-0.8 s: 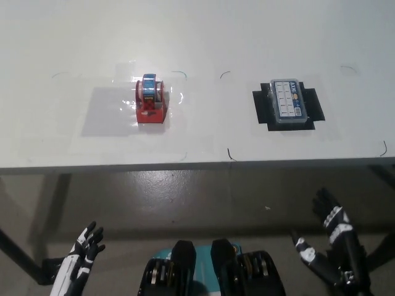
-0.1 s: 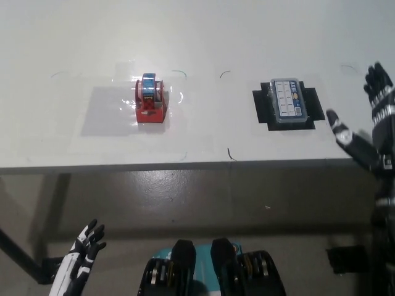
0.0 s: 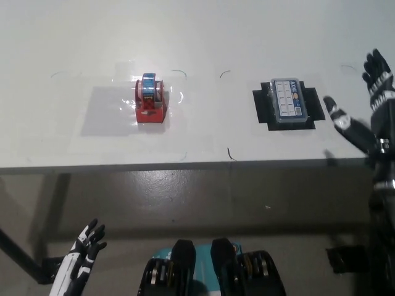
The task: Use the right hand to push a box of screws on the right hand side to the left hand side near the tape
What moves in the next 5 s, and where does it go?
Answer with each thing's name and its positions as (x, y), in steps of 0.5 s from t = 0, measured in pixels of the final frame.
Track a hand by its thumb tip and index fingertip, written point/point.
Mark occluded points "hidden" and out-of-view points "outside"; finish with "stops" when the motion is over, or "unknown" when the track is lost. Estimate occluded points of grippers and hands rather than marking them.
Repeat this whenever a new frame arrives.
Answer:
clear plastic box of screws: (288, 101) (288, 101) (288, 101) (271, 102) (248, 106) (219, 111) (197, 114) (181, 118) (174, 119) stops
left hand: (106, 244)/(96, 220) (106, 242)/(97, 219) (106, 242)/(97, 218) (106, 241)/(96, 218) (105, 240)/(96, 217) (105, 240)/(95, 216) (105, 236)/(95, 213) (105, 232)/(95, 208) (106, 229)/(96, 205) (107, 227)/(96, 204) (107, 226)/(98, 203)
right hand: (326, 98)/(375, 51) (287, 68)/(331, 30) (280, 86)/(314, 69) (263, 84)/(296, 72) (242, 83)/(274, 77) (216, 85)/(249, 83) (195, 86)/(229, 87) (178, 87)/(213, 90) (171, 88)/(209, 88) (218, 68)/(268, 55) (293, 58)/(358, 33)

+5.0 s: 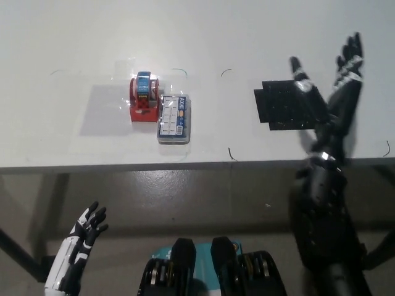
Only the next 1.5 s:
left hand: (107, 226)/(98, 203) (109, 214)/(100, 190) (106, 197)/(98, 173) (106, 197)/(98, 173)
right hand: (293, 58)/(358, 33) (380, 125)/(394, 111) (302, 226)/(328, 162) (268, 238)/(283, 193)

